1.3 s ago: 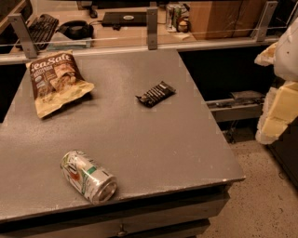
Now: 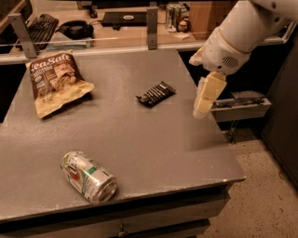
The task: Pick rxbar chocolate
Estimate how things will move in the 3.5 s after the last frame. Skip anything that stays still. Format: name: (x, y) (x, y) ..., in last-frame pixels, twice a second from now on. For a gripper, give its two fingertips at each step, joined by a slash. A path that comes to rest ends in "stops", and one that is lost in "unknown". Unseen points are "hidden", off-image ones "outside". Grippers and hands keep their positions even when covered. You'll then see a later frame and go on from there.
black chocolate RXBAR: (156, 94) (156, 94) (156, 94) (156, 94) (155, 97) (153, 97) (152, 96) (162, 76)
robot gripper: (198, 116)/(191, 62) (186, 115)/(180, 64) (174, 113)/(169, 67) (163, 112)/(160, 71) (156, 109)/(153, 86) (154, 104)/(152, 89) (153, 103)/(152, 90) (164, 82)/(163, 68)

